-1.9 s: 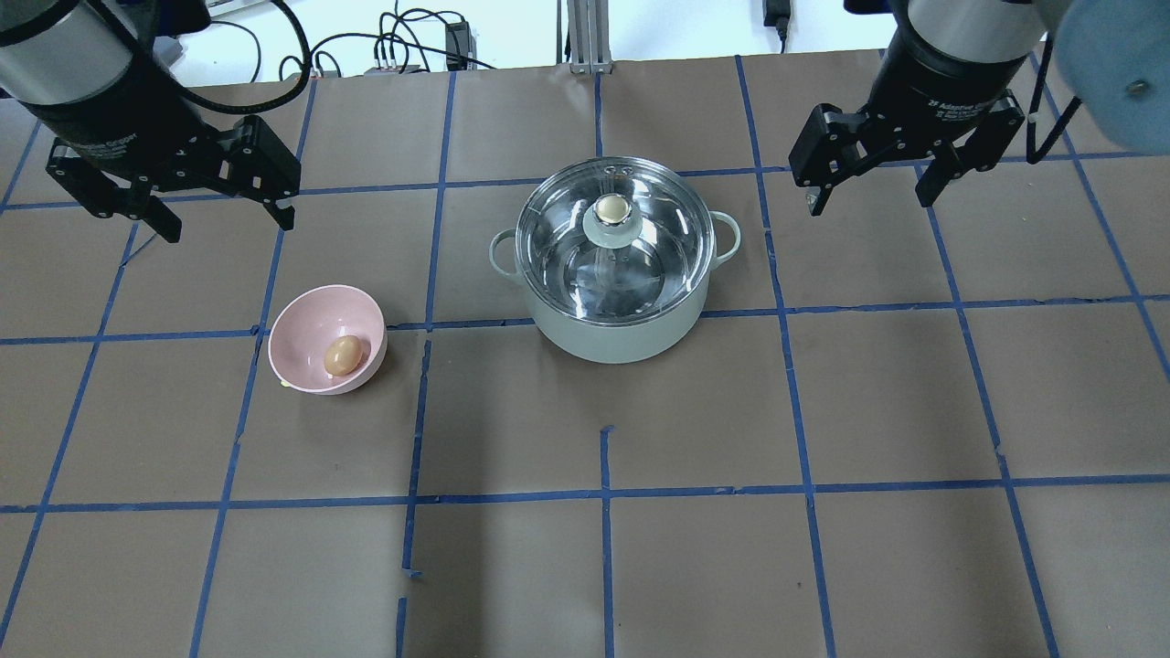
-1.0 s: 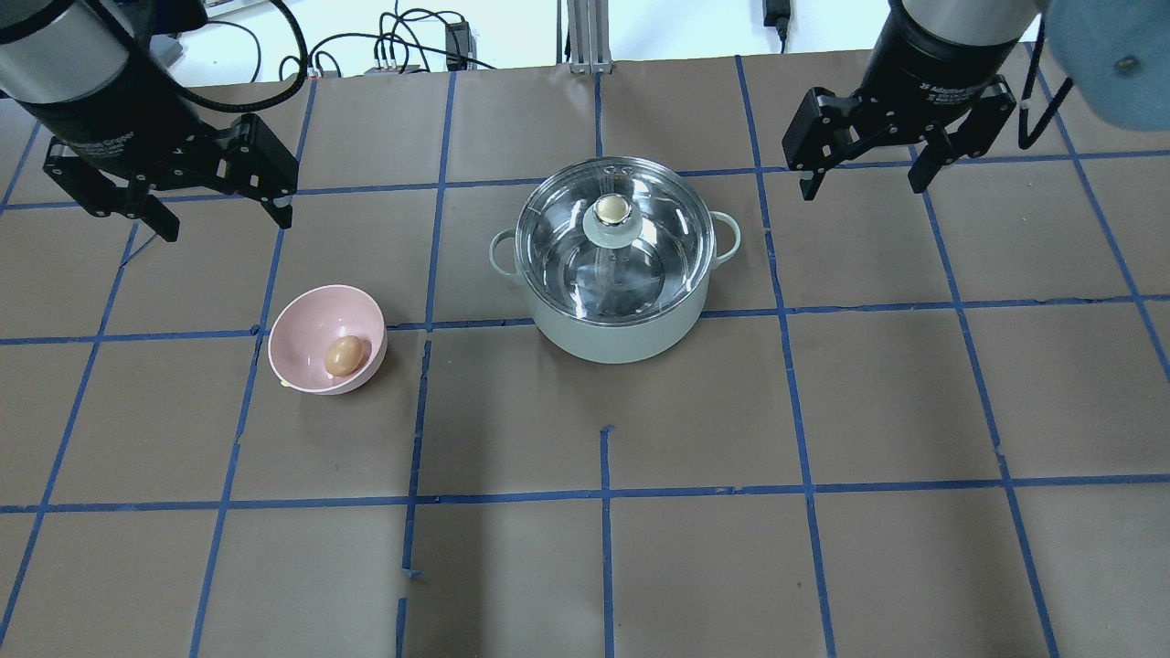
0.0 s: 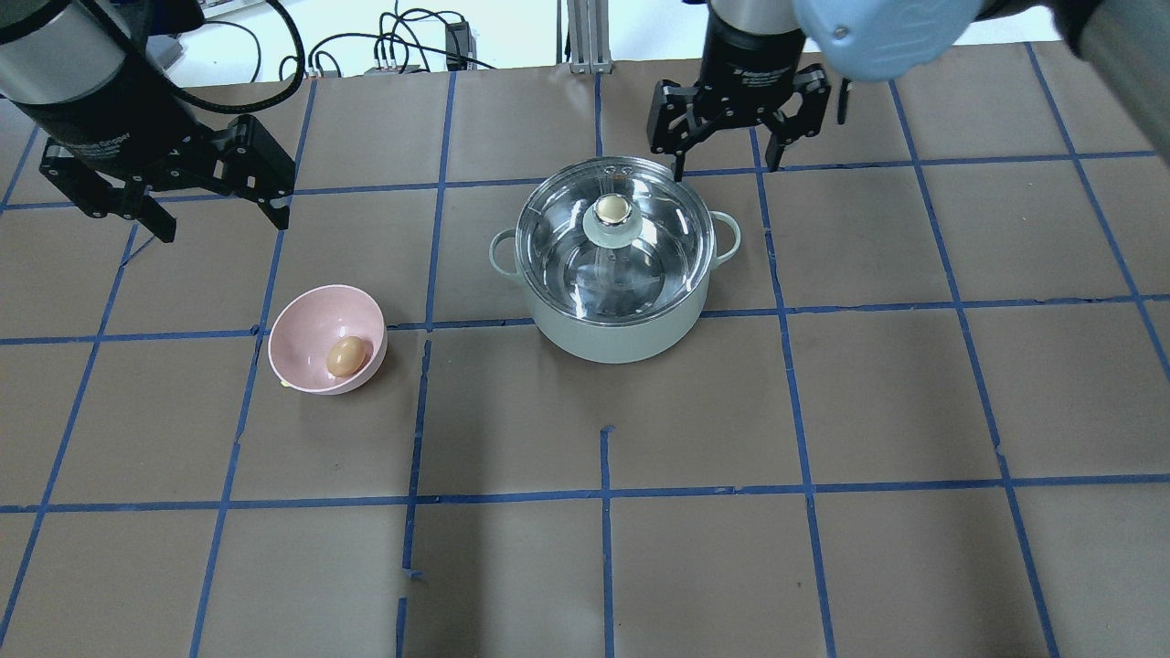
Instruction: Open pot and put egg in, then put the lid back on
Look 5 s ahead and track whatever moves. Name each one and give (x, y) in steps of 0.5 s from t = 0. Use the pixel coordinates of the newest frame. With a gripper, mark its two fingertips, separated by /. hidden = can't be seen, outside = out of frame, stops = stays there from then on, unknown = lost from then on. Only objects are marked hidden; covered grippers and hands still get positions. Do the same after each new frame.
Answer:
glass pot lid: (614, 239) (614, 239) (614, 239) (614, 239) (614, 239) (613, 238) (614, 218) (638, 207) (732, 226) (846, 258) (856, 247)
robot's left gripper: (179, 237)/(280, 226) (185, 284)/(277, 273) (214, 312)/(294, 300) (249, 334)/(322, 323) (265, 345)/(336, 328) (285, 345)/(351, 327) (296, 339)/(360, 324) (300, 339)/(363, 328) (300, 336)/(363, 330) (302, 339)/(362, 341) (304, 352)/(364, 355)
robot's right gripper: (637, 187)/(720, 182) (580, 216)/(658, 215) (585, 227)/(658, 225) (581, 224)/(652, 222) (583, 225)/(645, 223) (594, 224)/(633, 222) (594, 201)/(635, 199) (617, 188)/(665, 186) (699, 198)/(750, 197) (823, 230)/(878, 231) (835, 220)/(889, 223)

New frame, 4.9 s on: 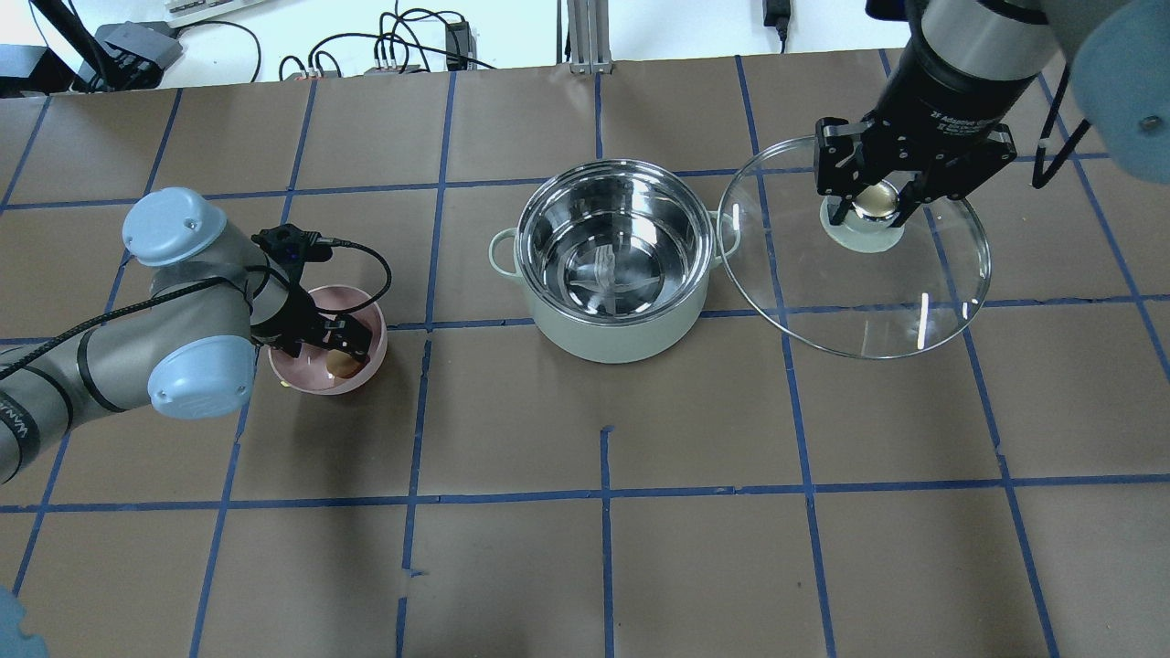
brown egg: (342, 360) (340, 362) (337, 362) (333, 357) (330, 352) (327, 346) (323, 321) (343, 285) (407, 240) (489, 214) (538, 222)
robot's left gripper: (304, 350)/(364, 353) (310, 356)/(363, 361) (325, 362)/(354, 365) (326, 362)/(354, 365) (325, 359)/(353, 362) (315, 345)/(344, 347) (303, 325)/(333, 326) (331, 280)/(363, 280) (404, 235)/(437, 232) (491, 211)/(526, 208) (528, 230)/(561, 227)

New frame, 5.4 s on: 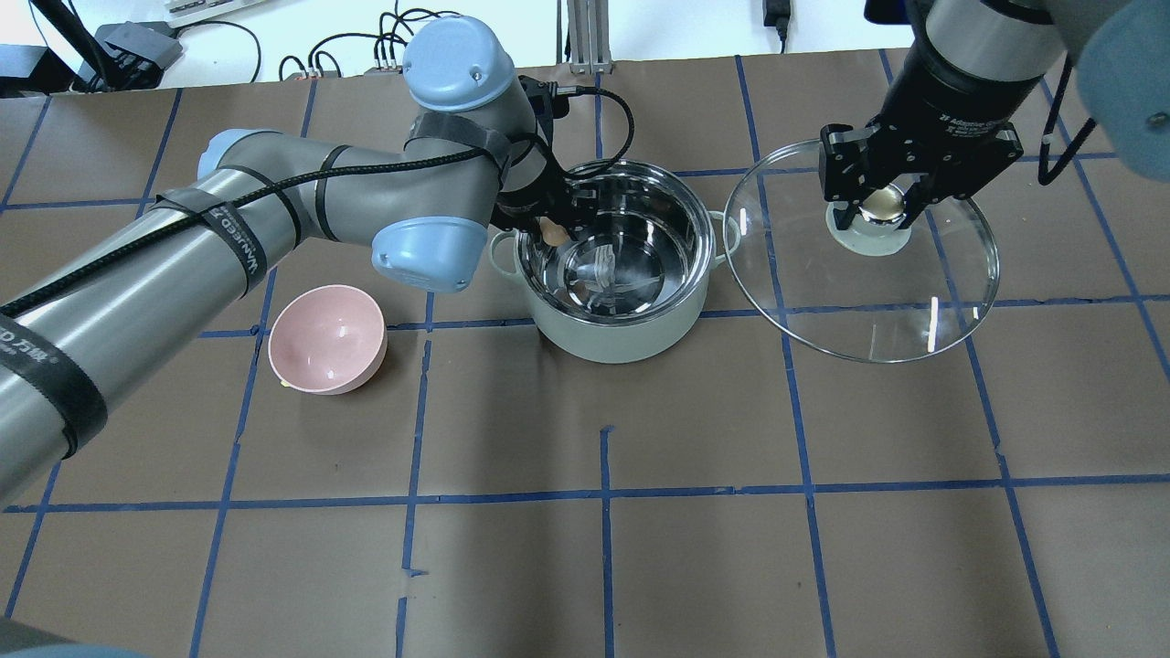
glass pot lid: (863, 250) (863, 249) (831, 225) (726, 190) (611, 223) (611, 229) (611, 235) stops
brown egg: (552, 230) (555, 257) stops
robot's left gripper: (537, 232)/(570, 229) (530, 220)/(577, 218) (409, 177)/(483, 166) (259, 217)/(346, 195) (206, 247)/(303, 227) (219, 239)/(313, 217) (206, 240)/(304, 223) (183, 235)/(284, 225) stops
robot's right gripper: (841, 225)/(895, 225) (841, 224)/(895, 224) (806, 179)/(858, 178) (654, 168)/(701, 167) (588, 212)/(627, 201) (590, 222)/(628, 211) stops

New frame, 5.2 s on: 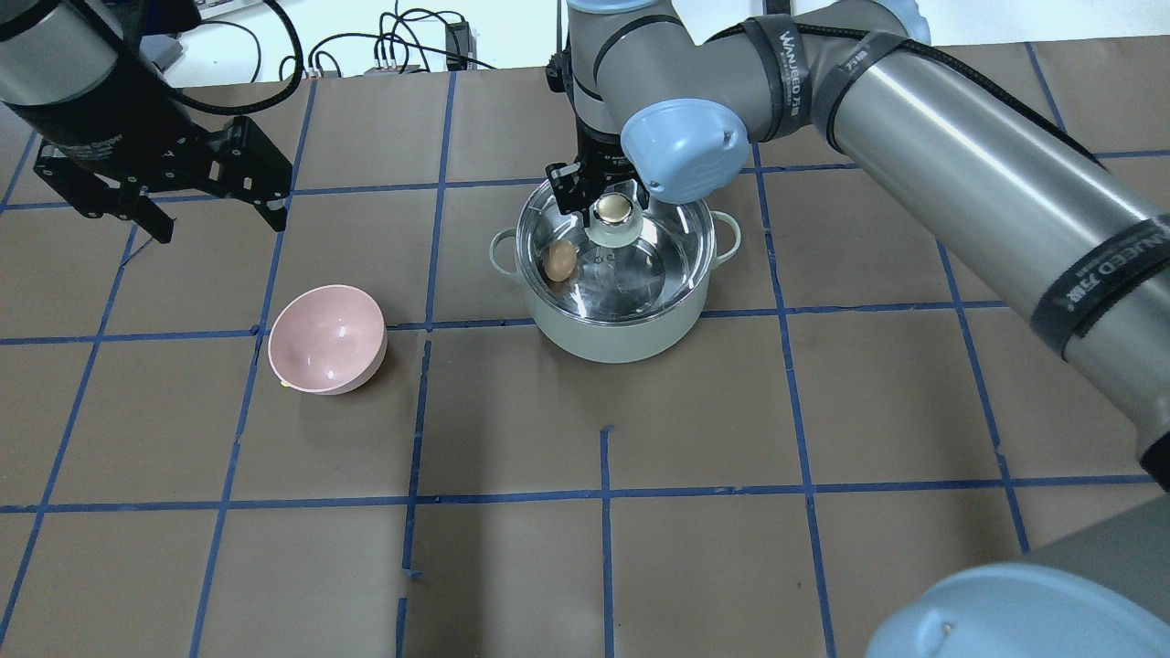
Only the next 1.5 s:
robot's right gripper: (593, 222)/(638, 209) (577, 193)/(650, 172) (668, 167)/(757, 150) (776, 204)/(873, 197)

